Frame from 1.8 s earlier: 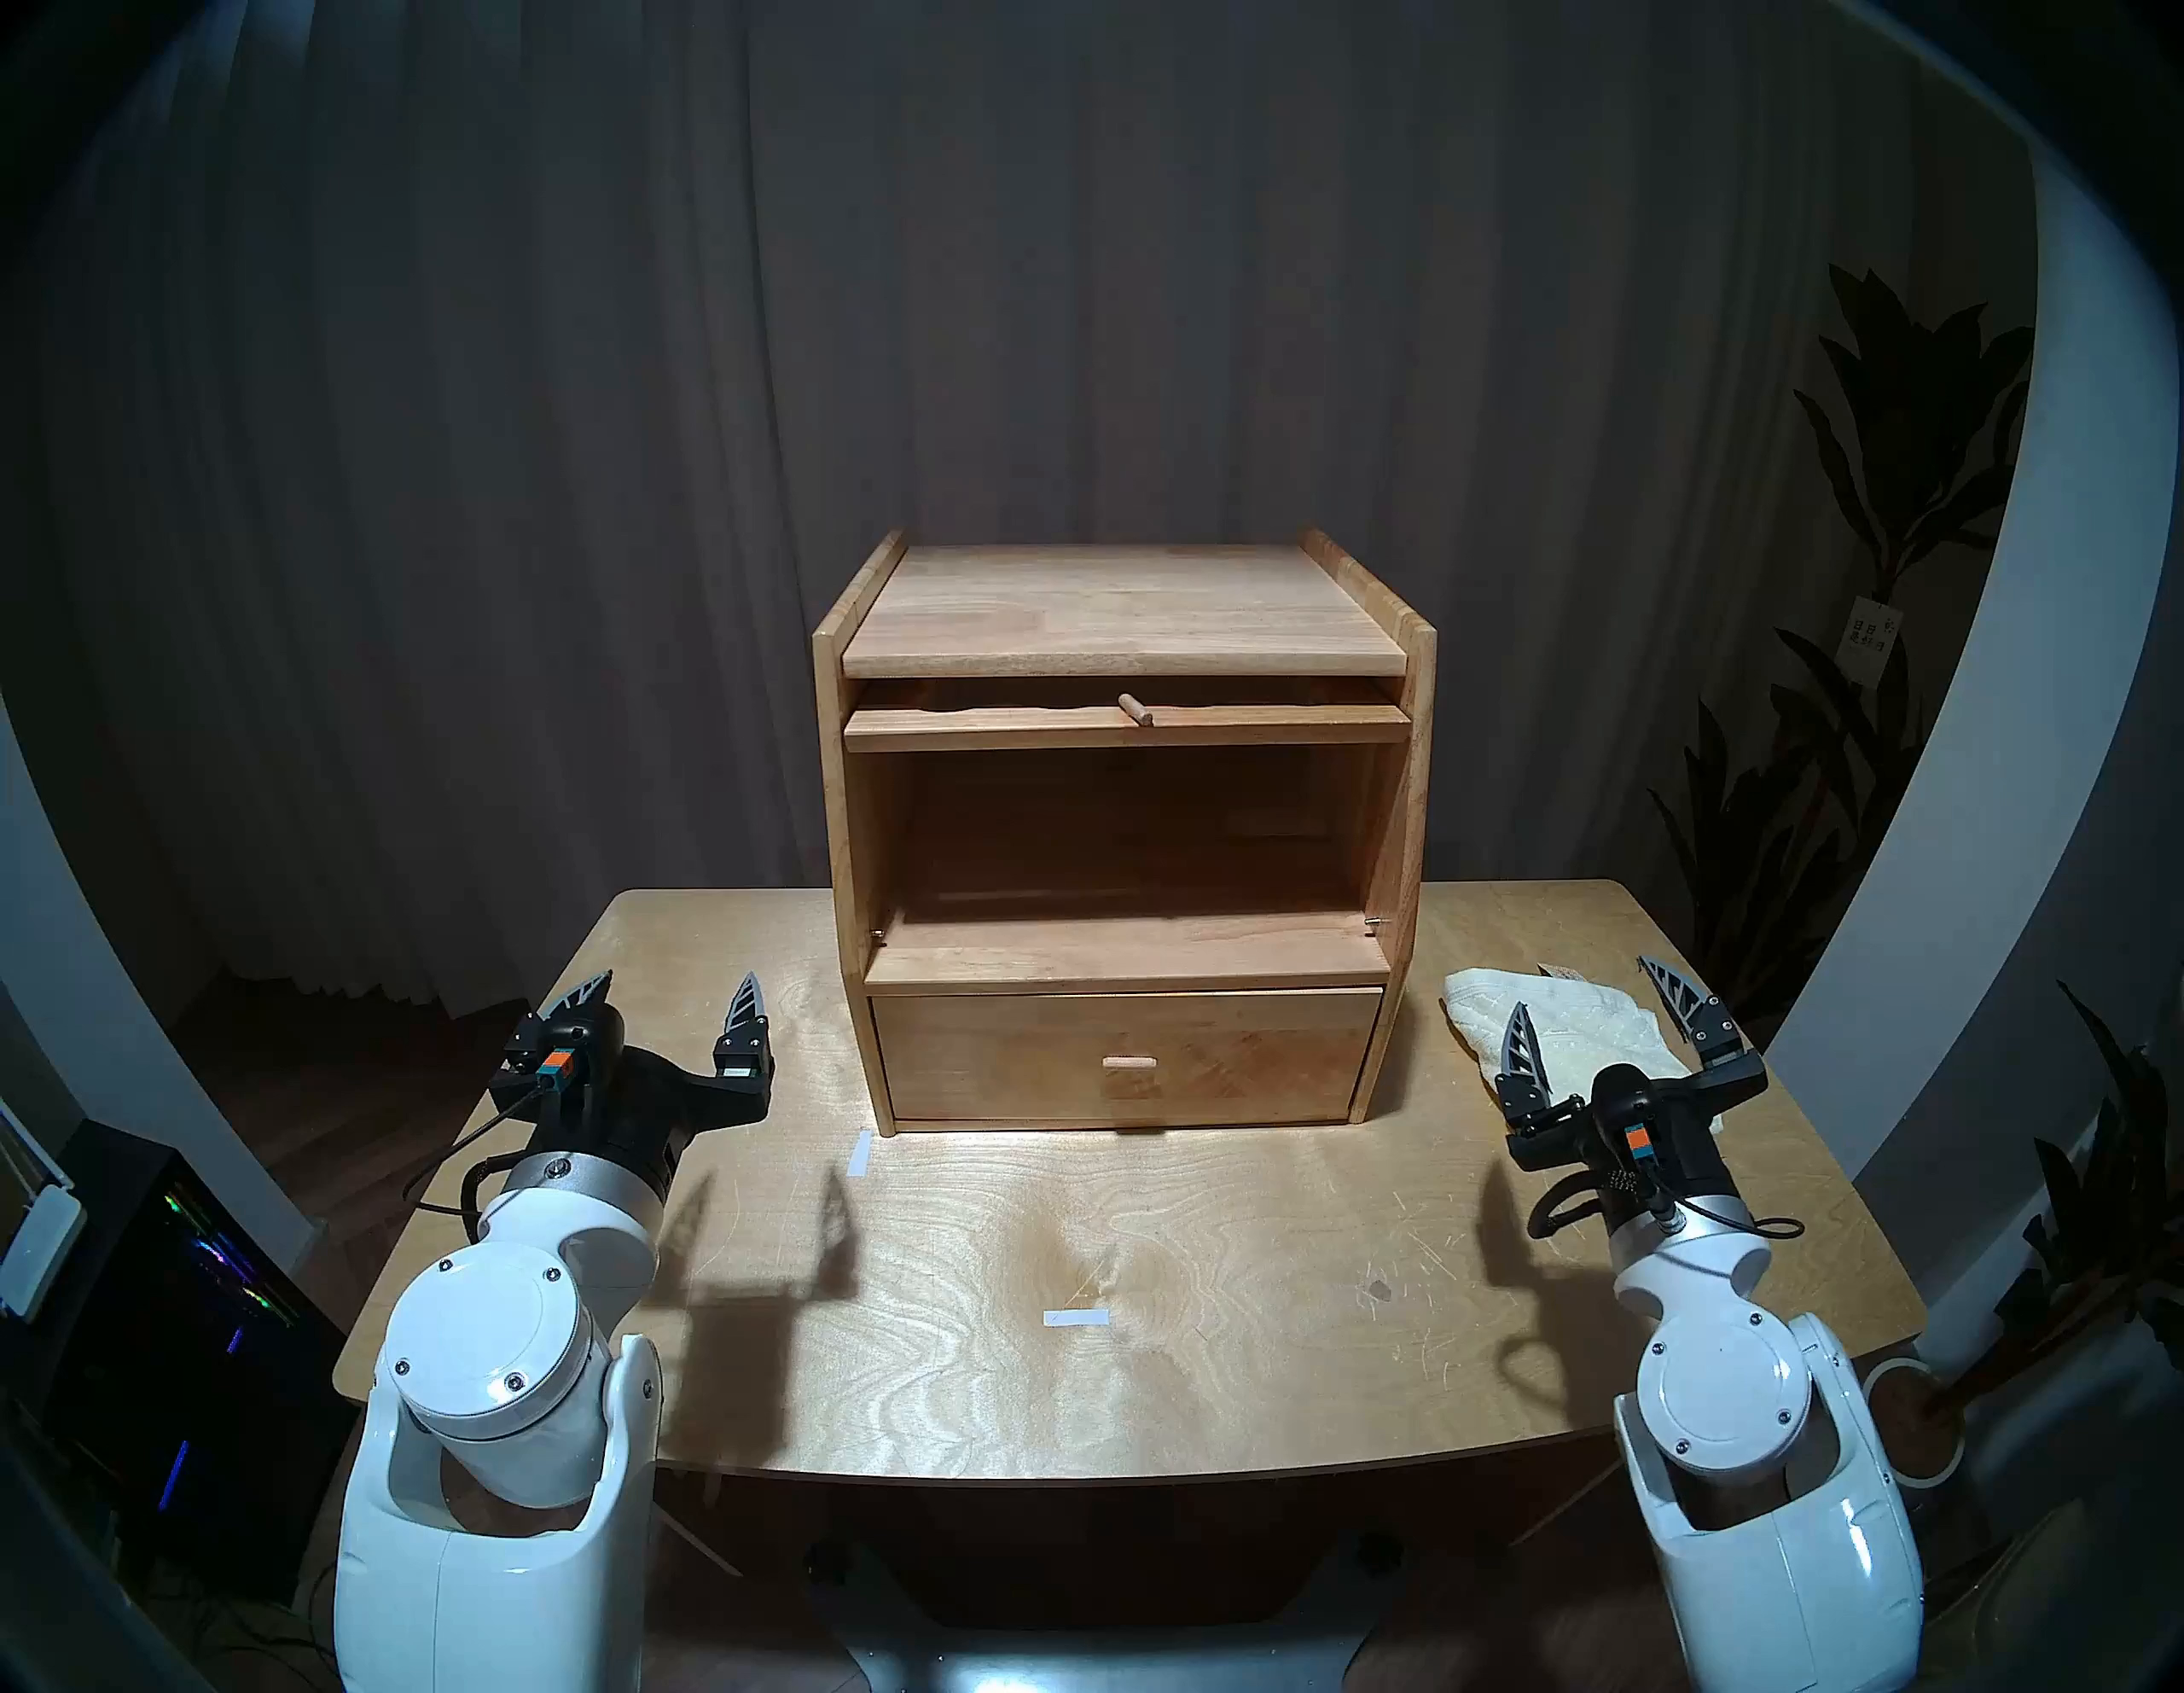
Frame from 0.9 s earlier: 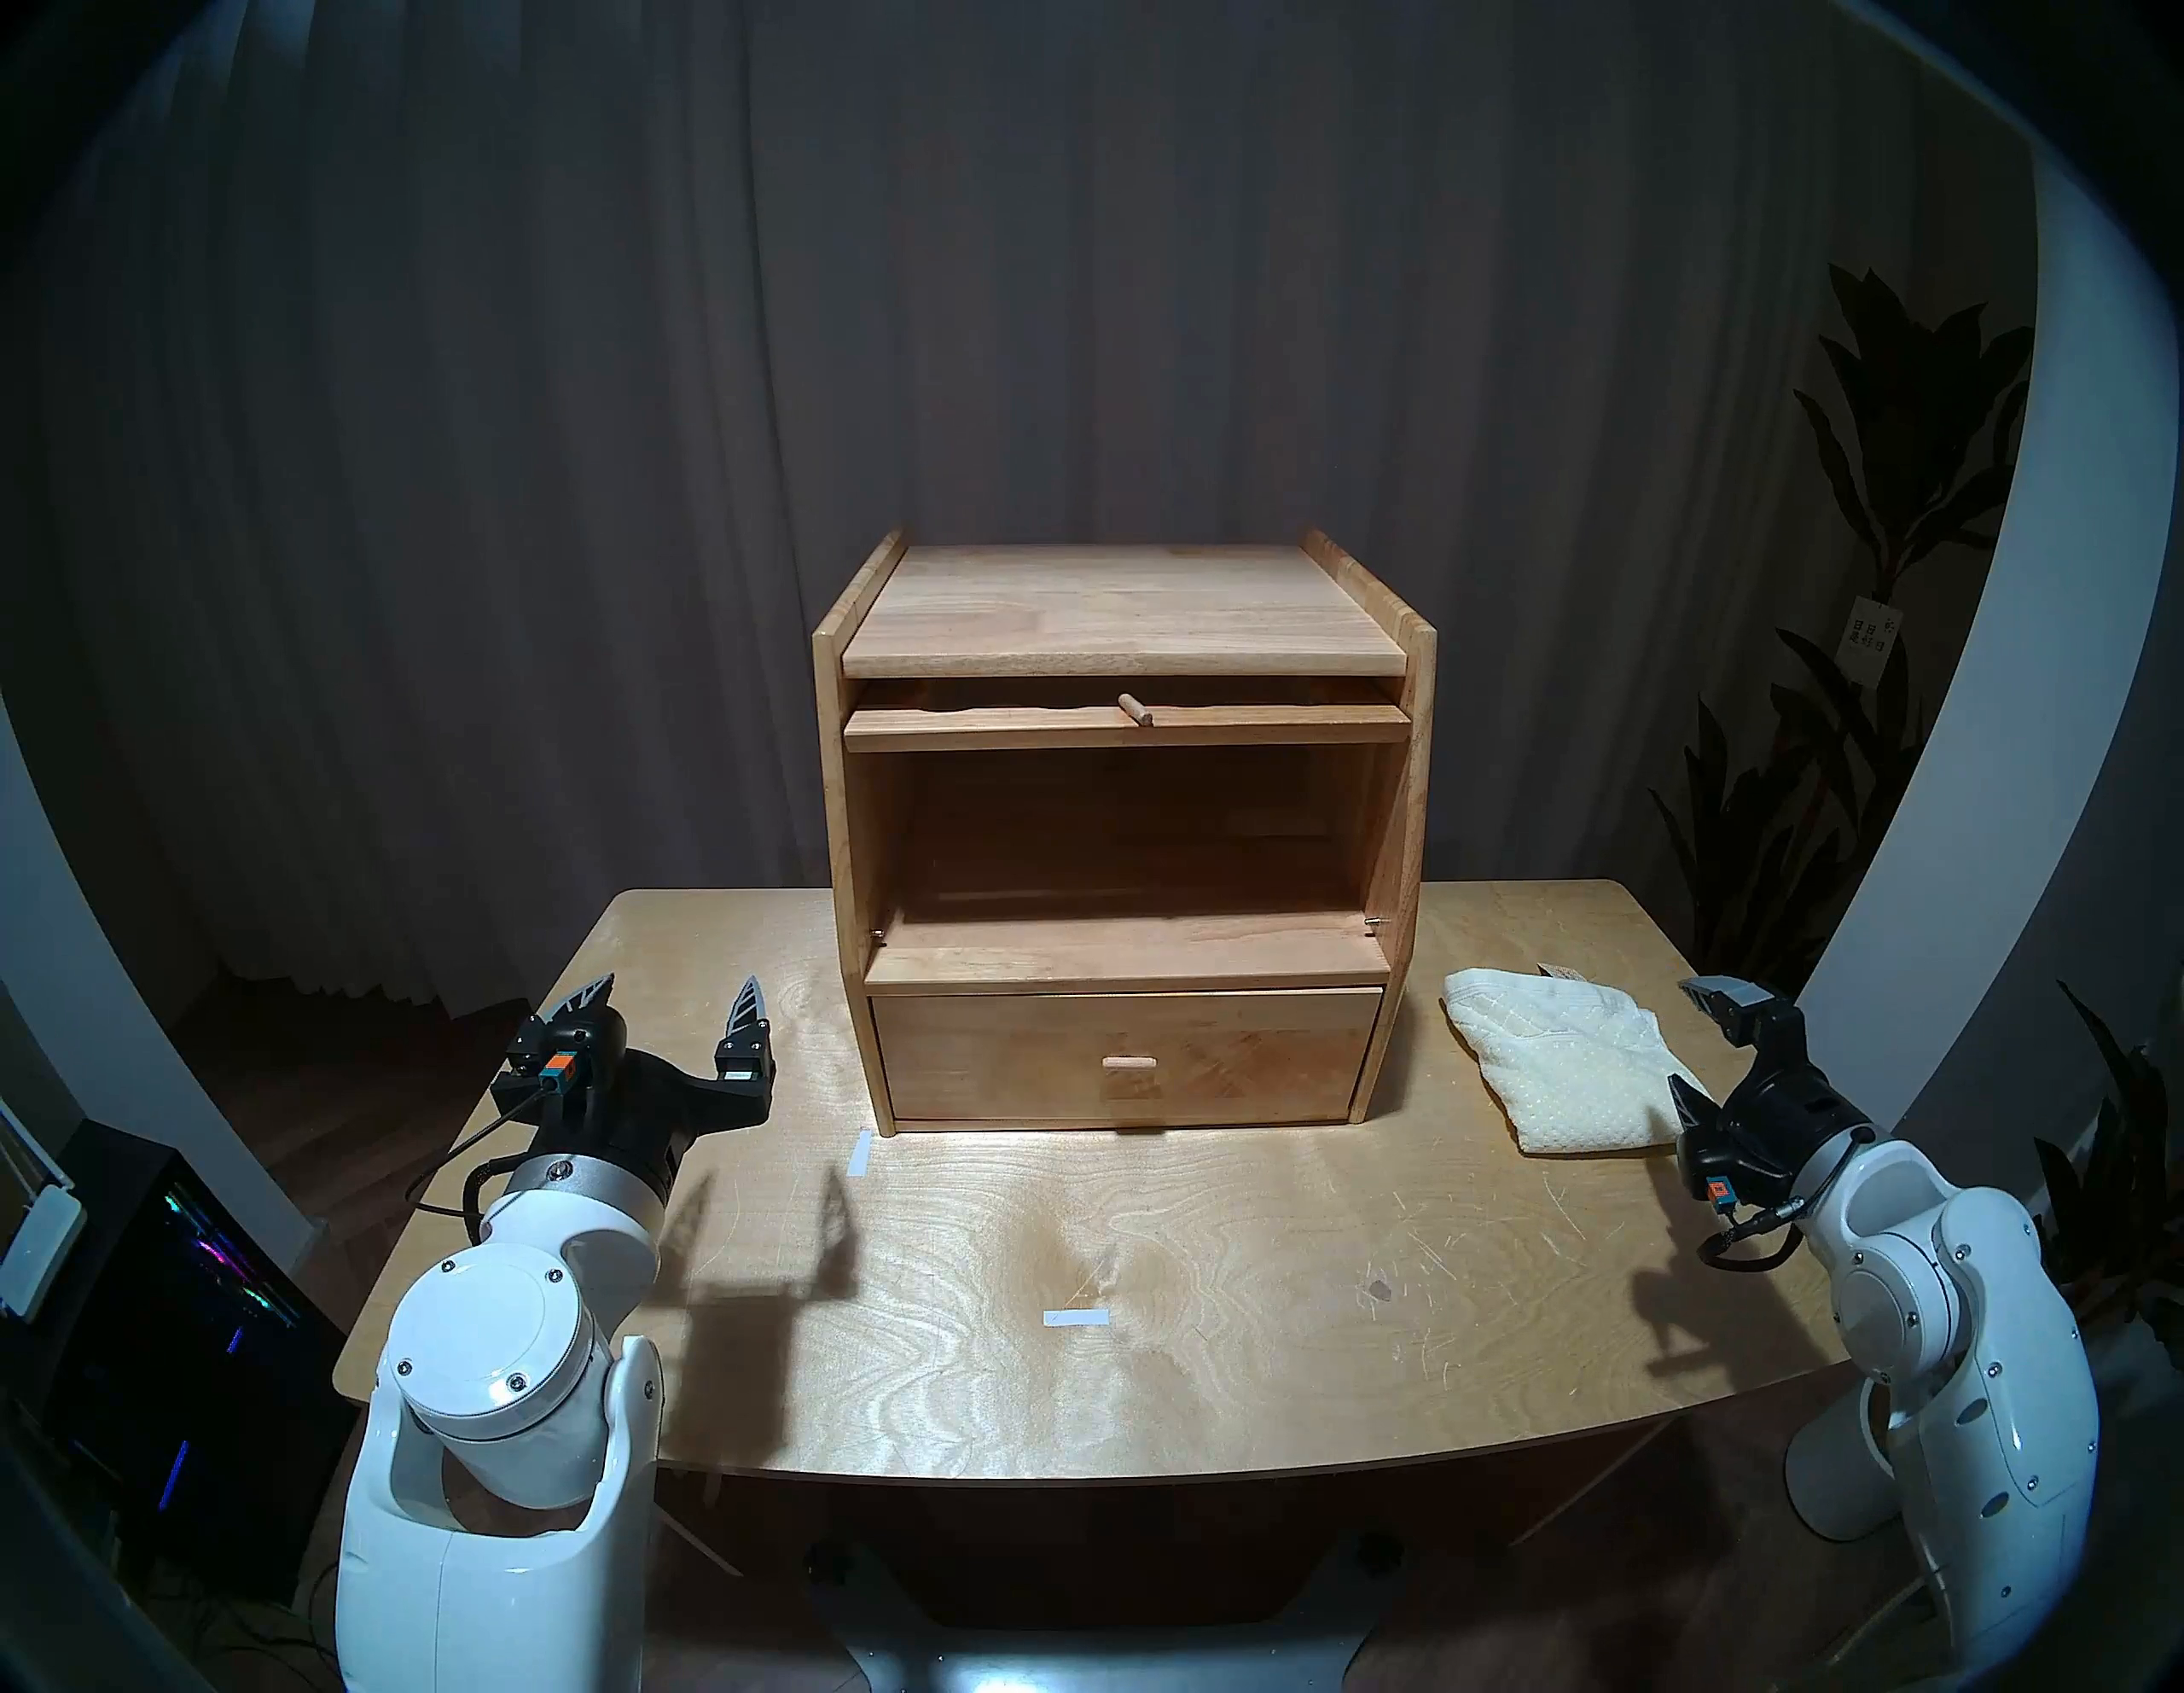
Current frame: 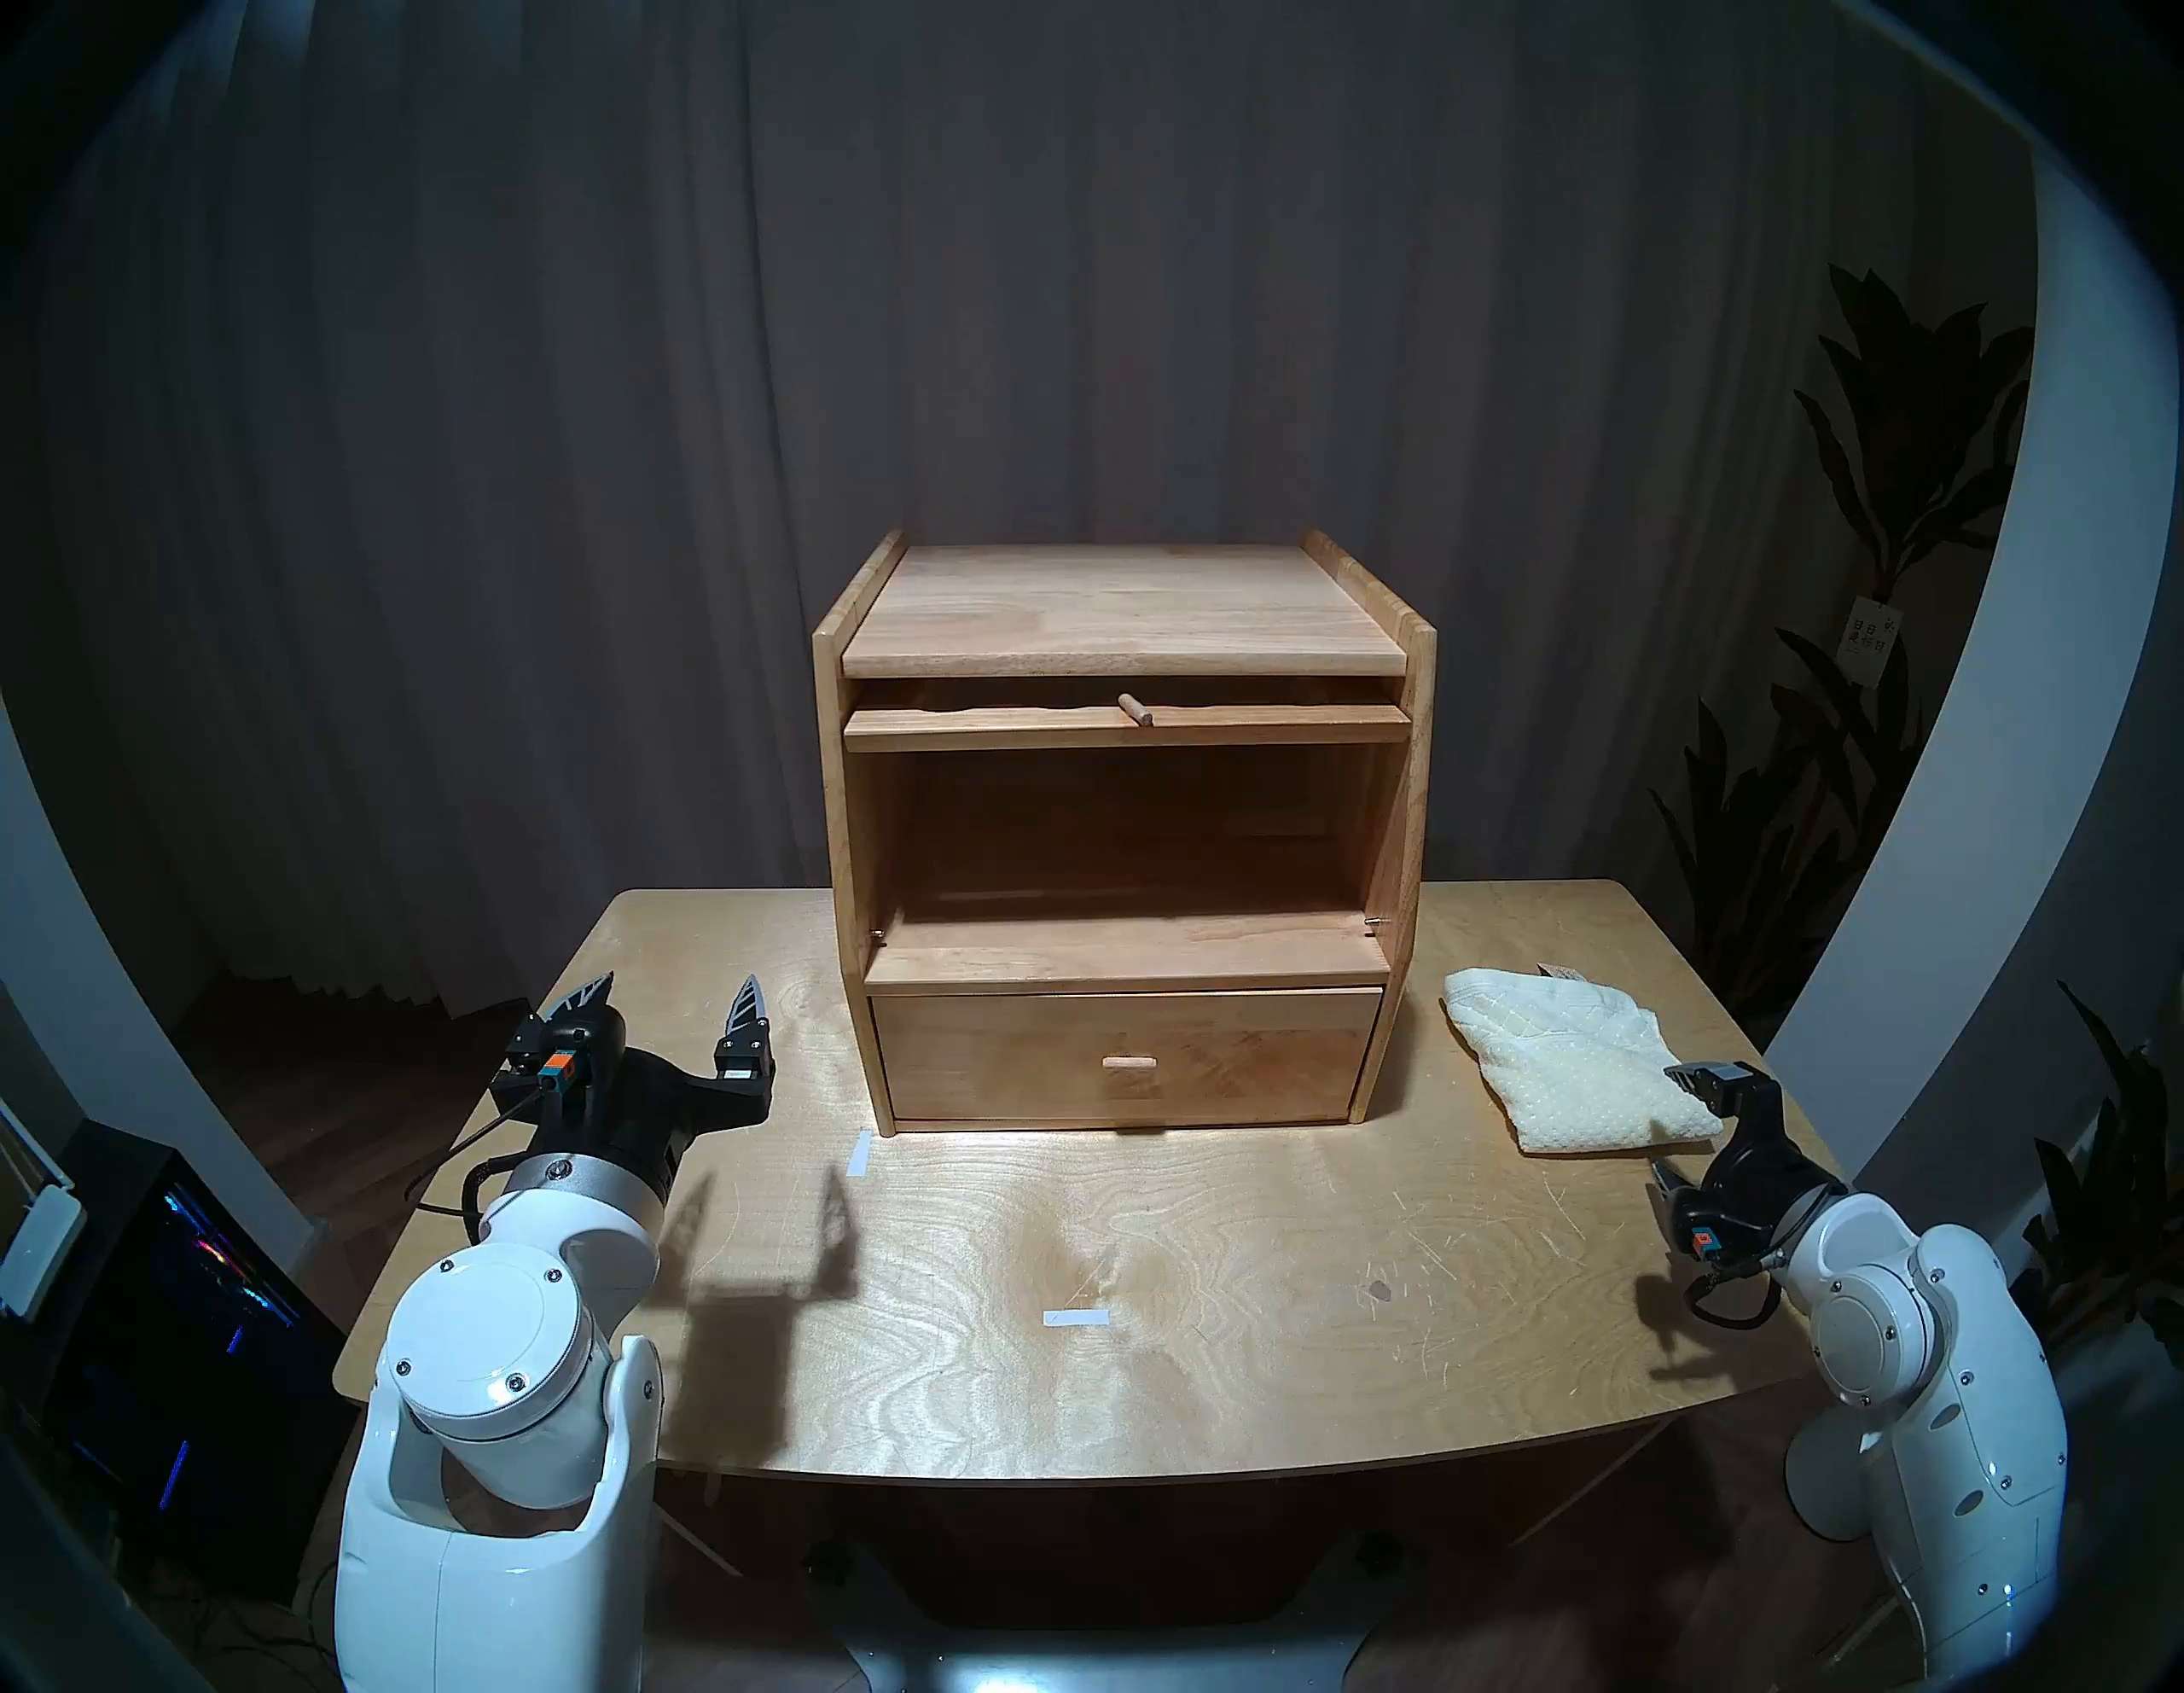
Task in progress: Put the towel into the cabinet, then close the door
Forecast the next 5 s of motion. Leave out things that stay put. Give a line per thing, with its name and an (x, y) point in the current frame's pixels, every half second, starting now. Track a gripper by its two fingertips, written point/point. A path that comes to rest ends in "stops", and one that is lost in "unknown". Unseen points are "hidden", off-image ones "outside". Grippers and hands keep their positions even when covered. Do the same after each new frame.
pale yellow towel: (1577, 1058) (1577, 1058) (1573, 1058) (1568, 960) (1564, 863) (1576, 737) (1534, 718) (1399, 748) (1308, 799) (1233, 856) (1210, 843)
robot's right gripper: (1660, 1083)/(1647, 1174) (1657, 1113)/(1657, 1200) (1628, 1066)/(1632, 1146) (1606, 1085)/(1606, 1089) (1598, 896)/(1596, 901) (1673, 708)/(1668, 712) (1661, 684)/(1654, 687) (1588, 695)/(1578, 698) (1410, 790)/(1402, 792) (1343, 806)/(1337, 808) (1295, 812)/(1289, 814)

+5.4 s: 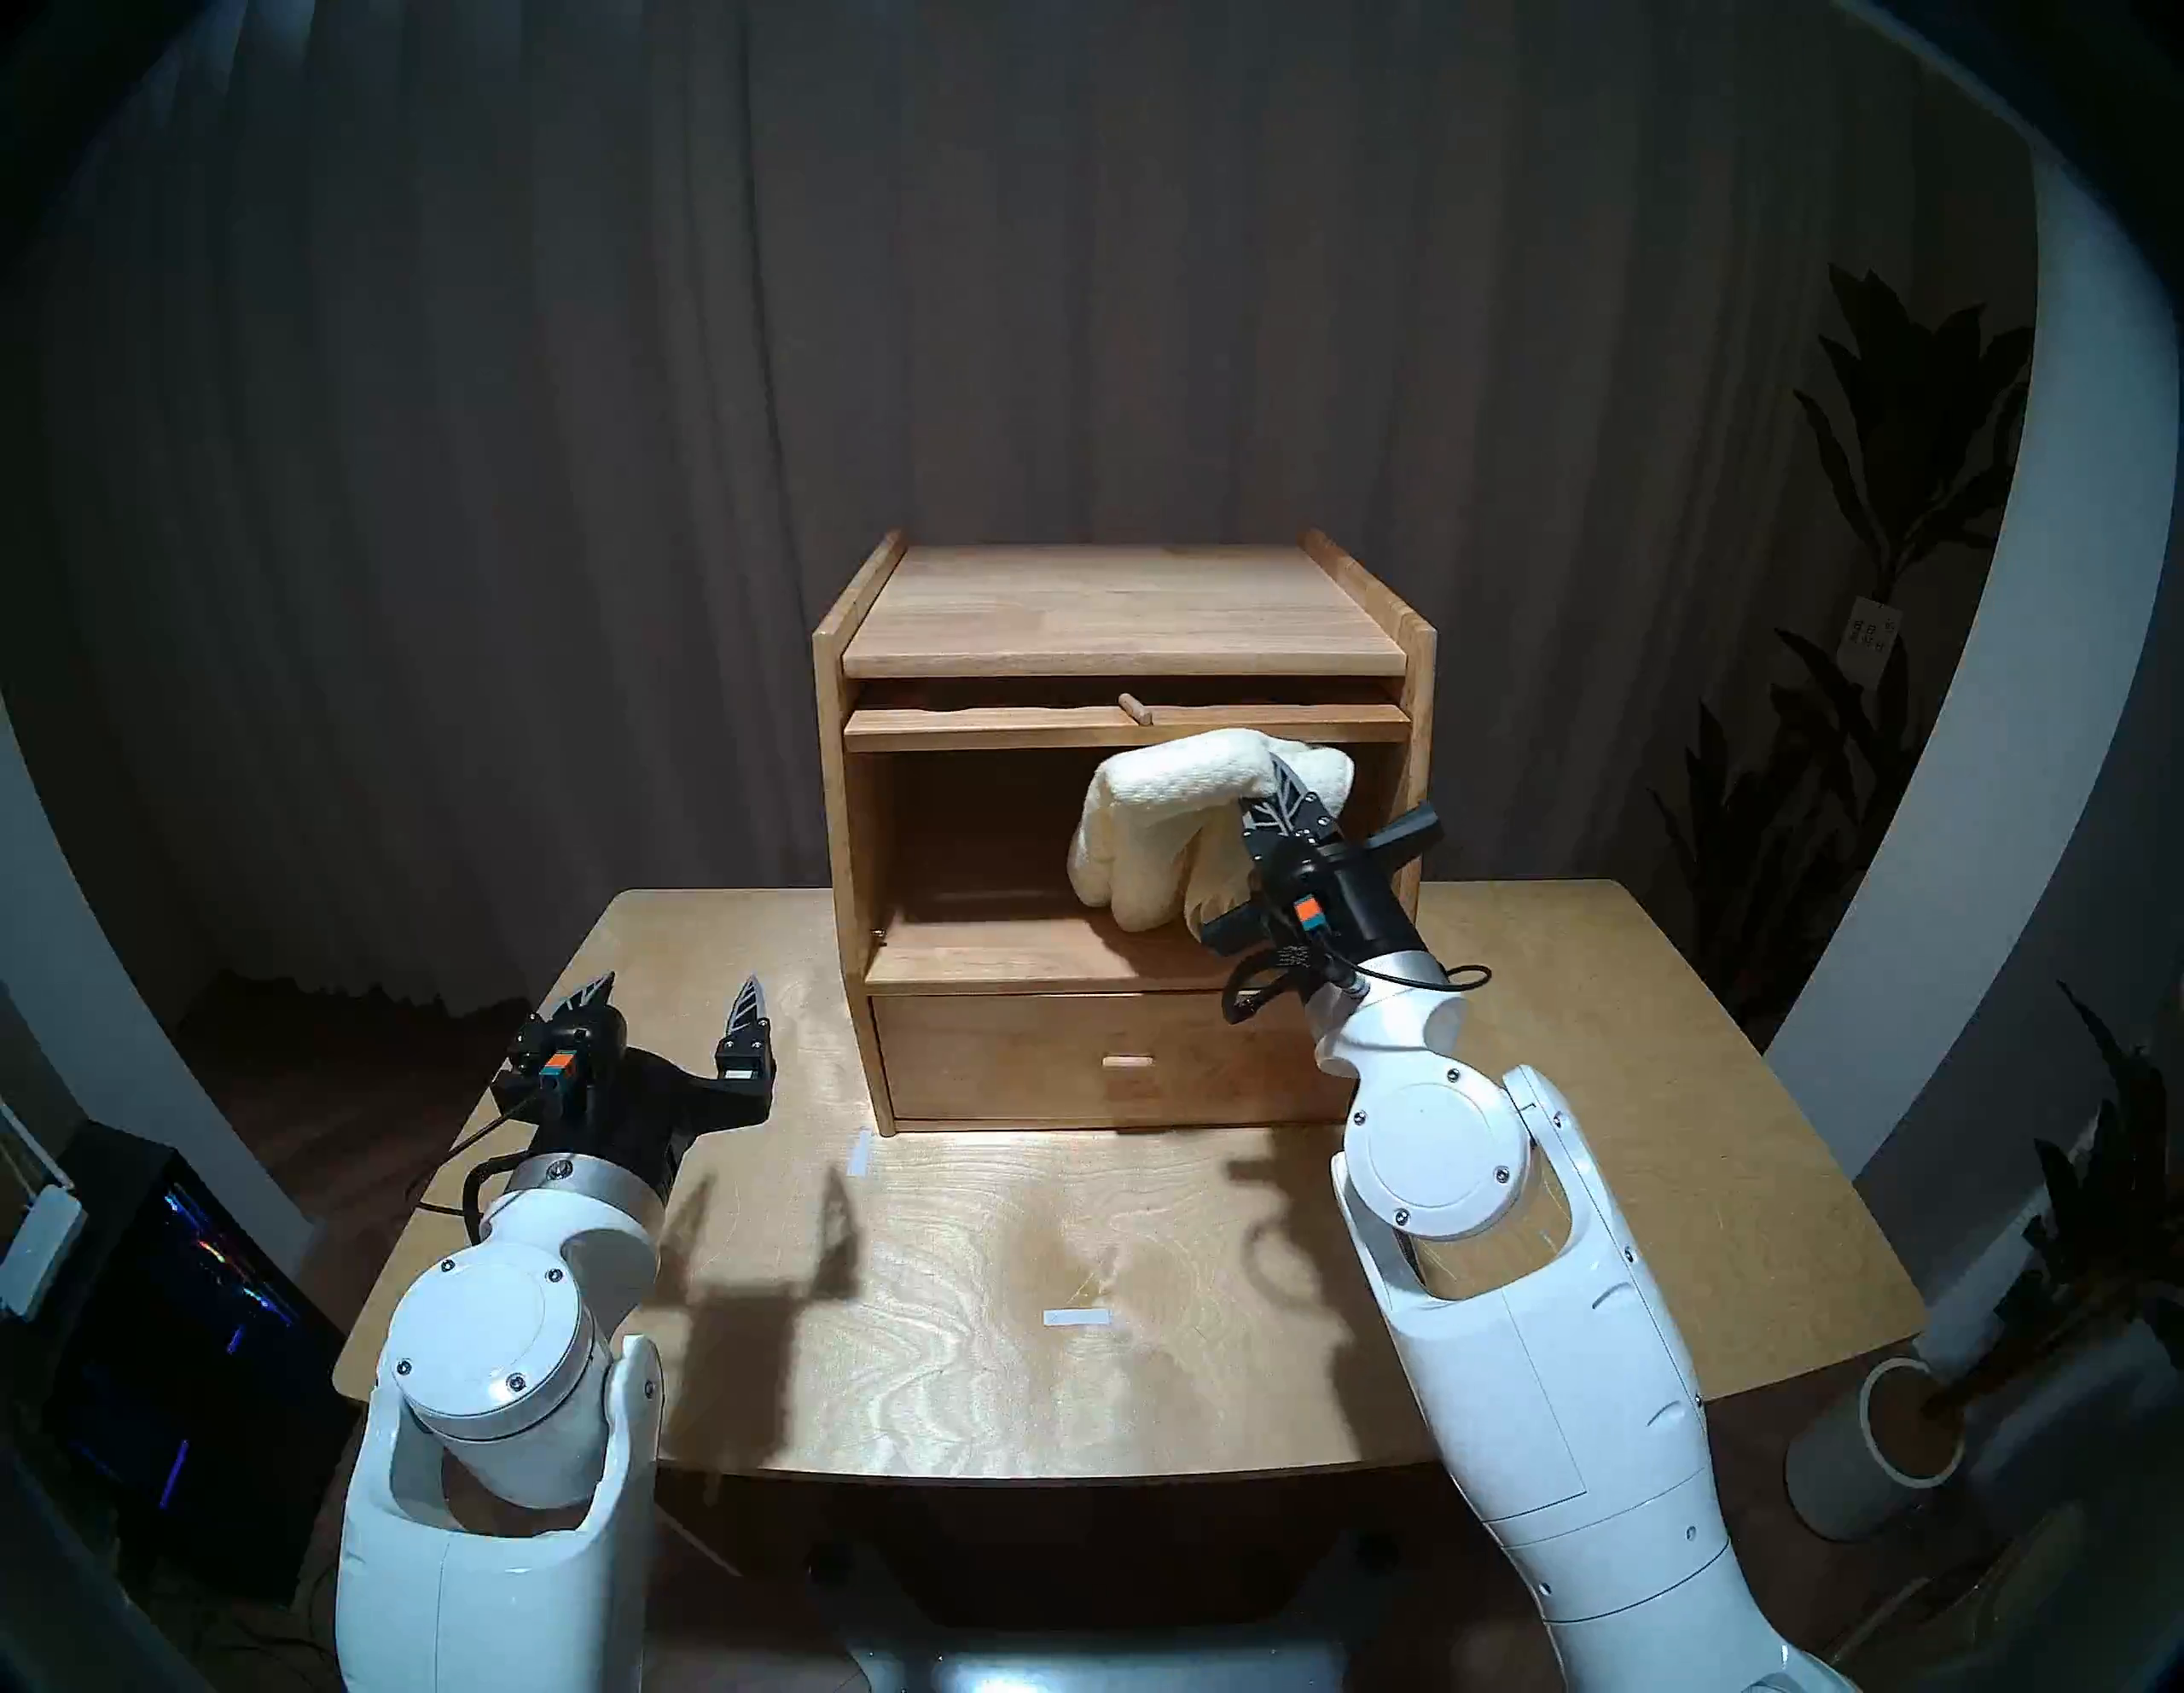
pale yellow towel: (1201, 819) (1143, 833) (1145, 821) (1141, 809) (1118, 799) stops
robot's right gripper: (1261, 762)/(1255, 765) (1200, 787)/(1197, 791) (1236, 800)/(1232, 804) (1210, 771)/(1207, 774) (1207, 782)/(1203, 784) (1168, 757)/(1164, 759) (1175, 748)/(1171, 751) (1216, 703)/(1135, 755) (1233, 740)/(1152, 802) (1264, 777)/(1193, 824) (1193, 787)/(1189, 789)

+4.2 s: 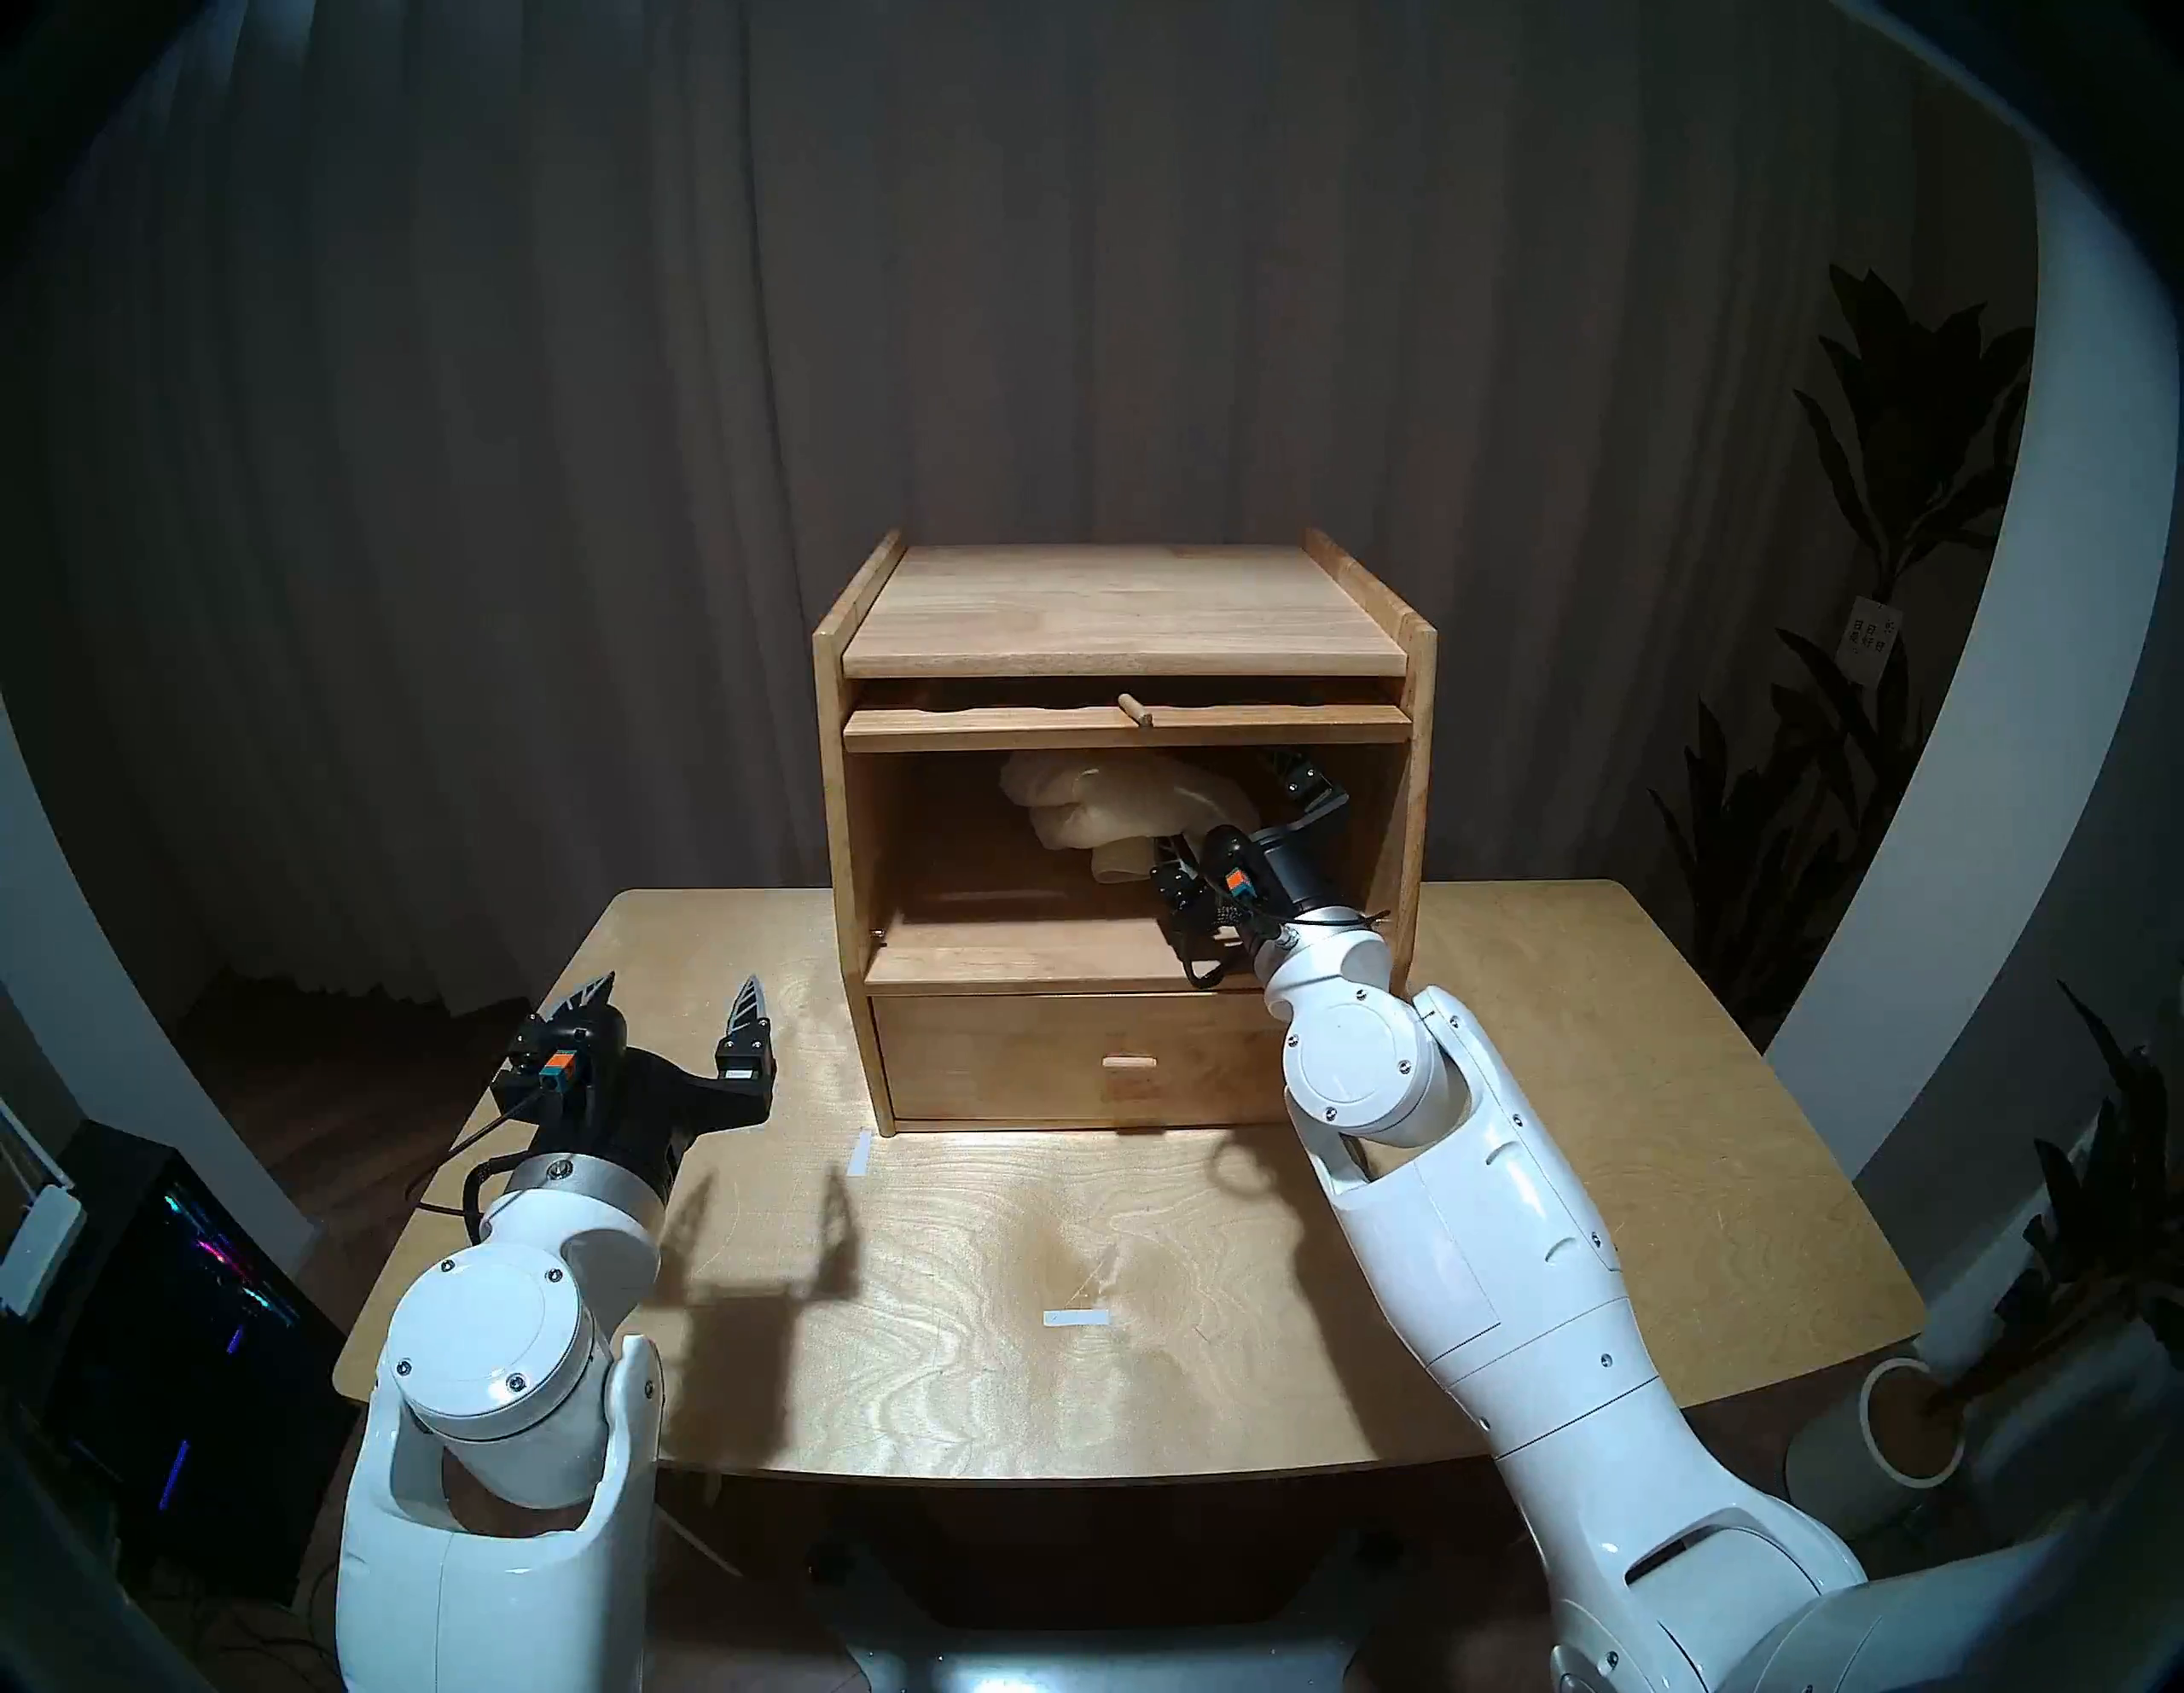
robot's right gripper: (1242, 744)/(1162, 808) (1220, 801)/(1215, 803) (1181, 787)/(1177, 789) (1142, 796)/(1061, 853) (1195, 766)/(1112, 829) (1159, 837)/(1083, 922) (1303, 725)/(1216, 821) (1508, 721)/(1405, 806) (1691, 968)/(1591, 1008) (1739, 982)/(1639, 984) (1639, 827)/(1539, 821)

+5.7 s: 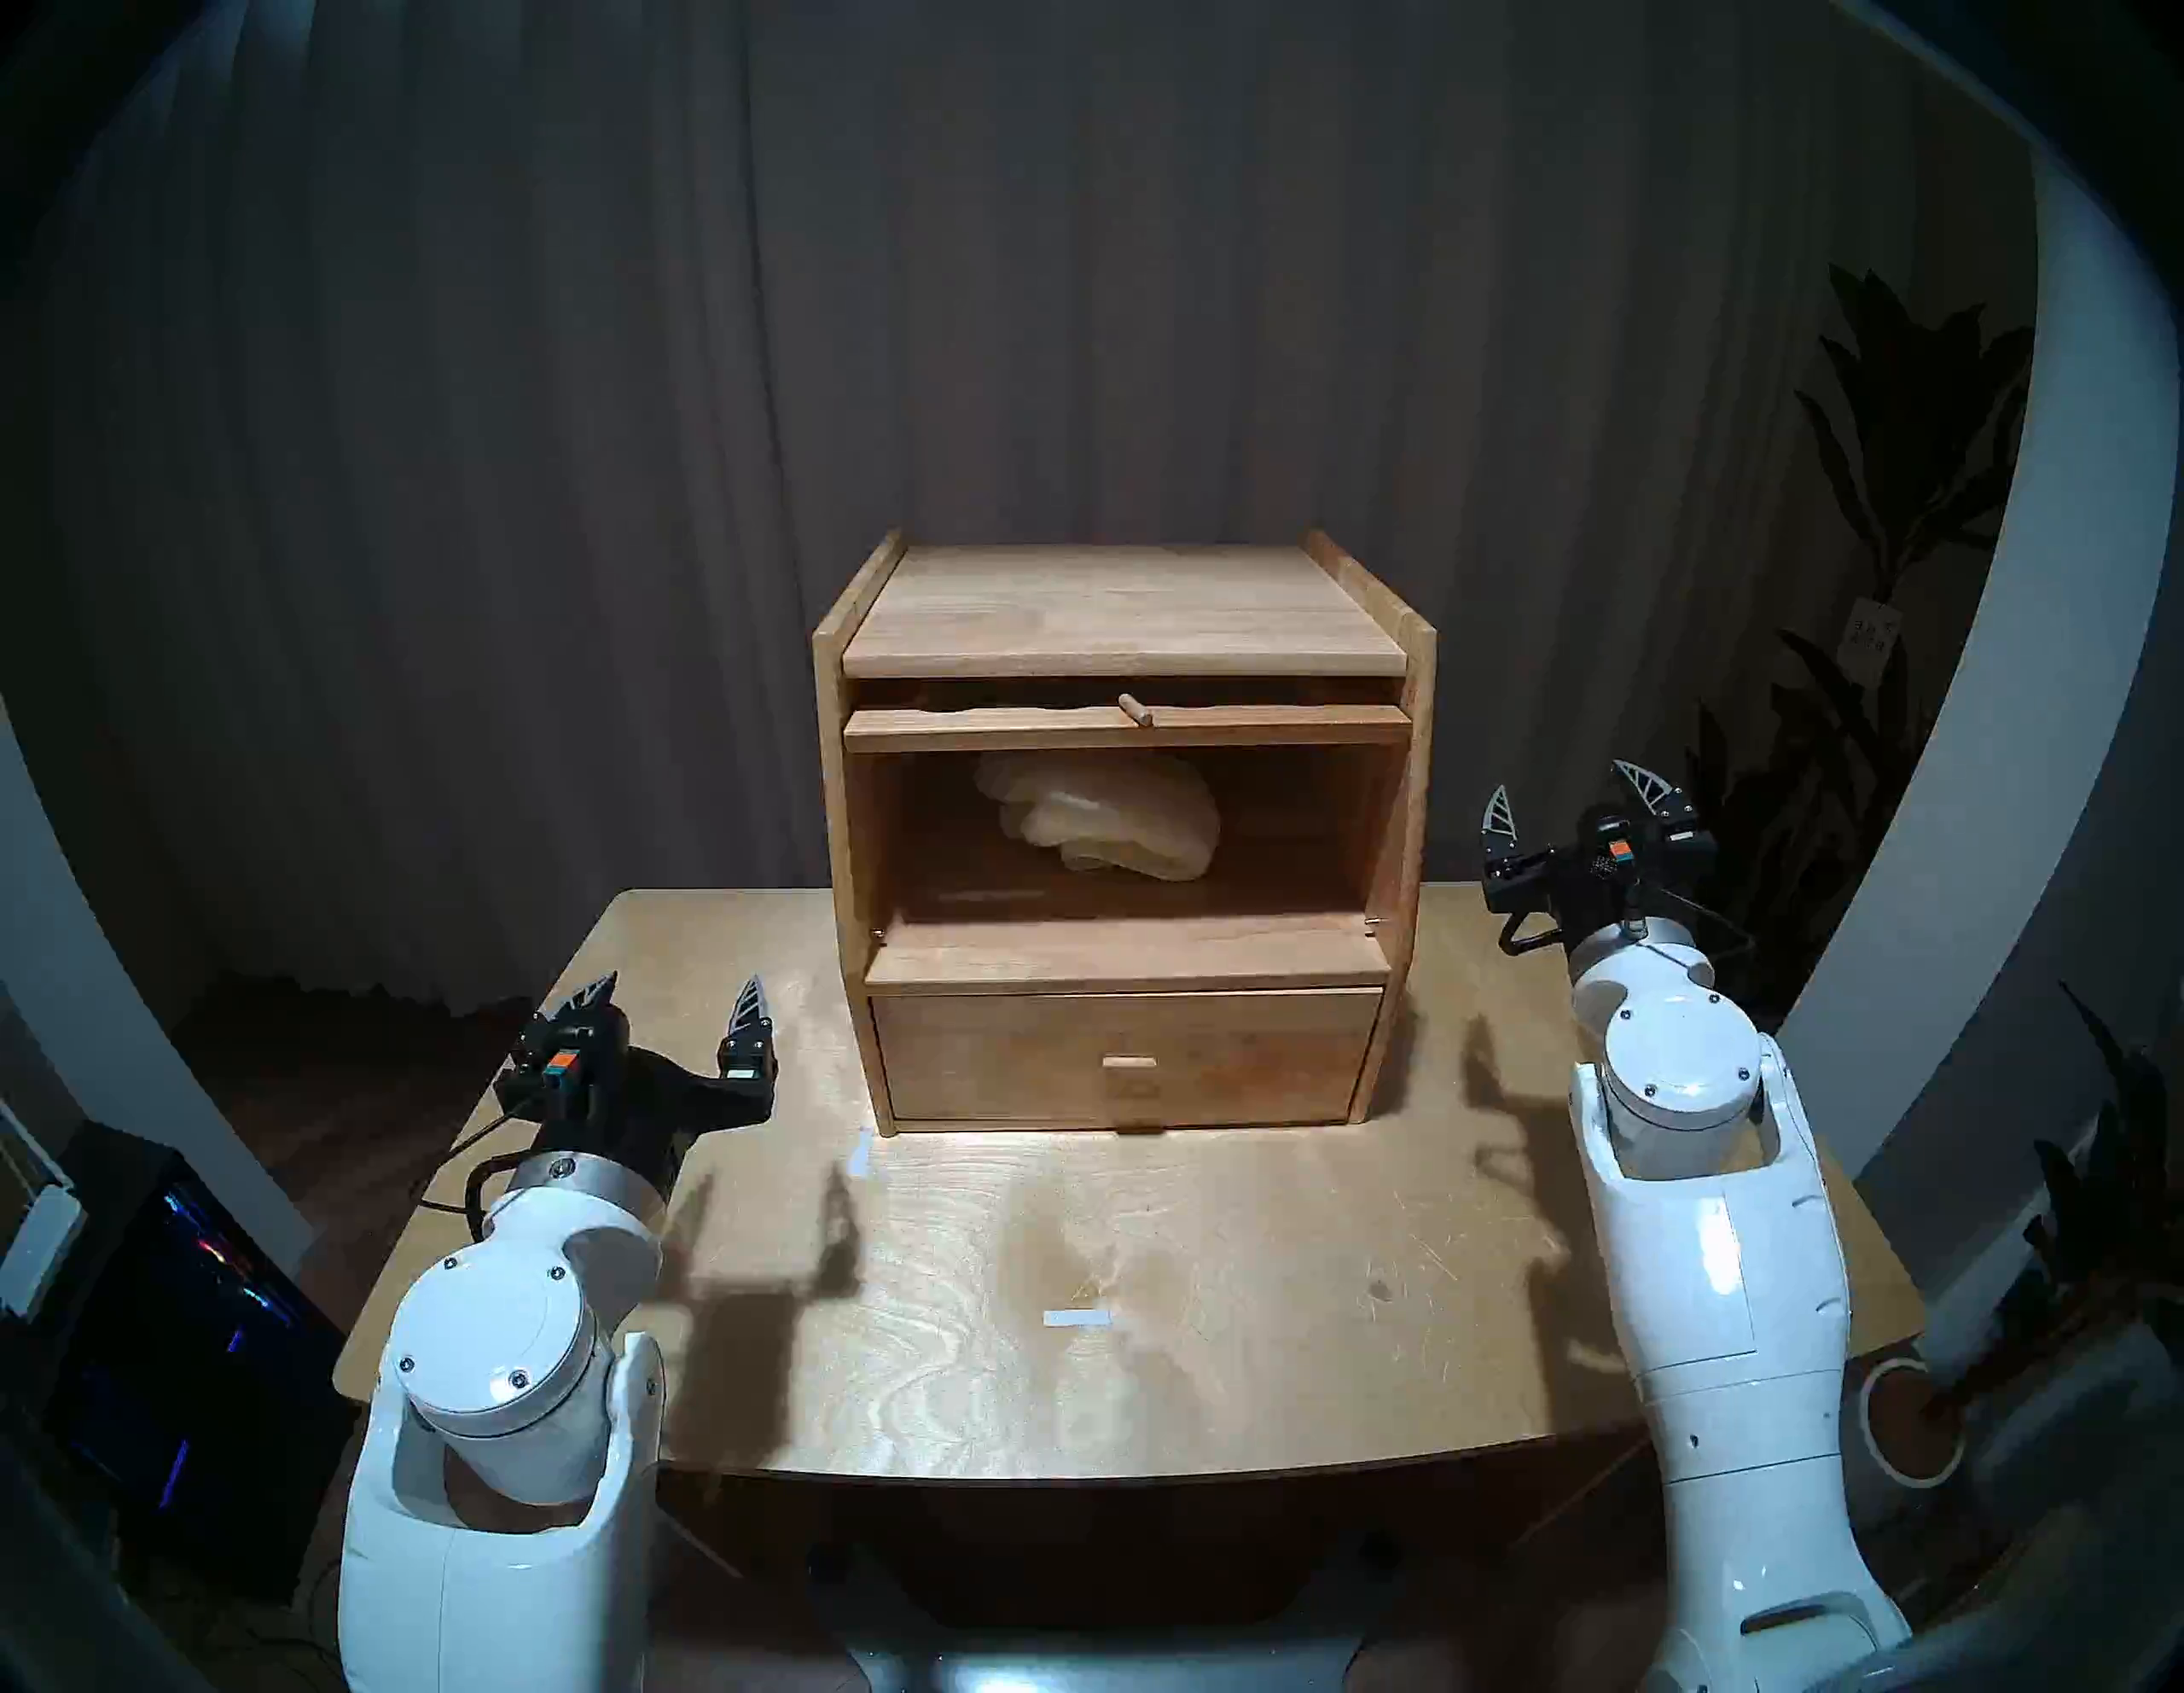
robot's left gripper: (621, 968)/(744, 974) (619, 967)/(742, 972) (638, 933)/(763, 940) (784, 617)/(944, 662) (981, 659)/(1085, 799) (1005, 766)/(1021, 898) (1027, 715)/(1029, 840) (1040, 635)/(1082, 764) (962, 679)/(1001, 785) (1044, 657)/(1043, 761) (969, 618)/(959, 733)
robot's right gripper: (1612, 777)/(1505, 797) (1633, 812)/(1527, 814) (1615, 831)/(1511, 836) stops

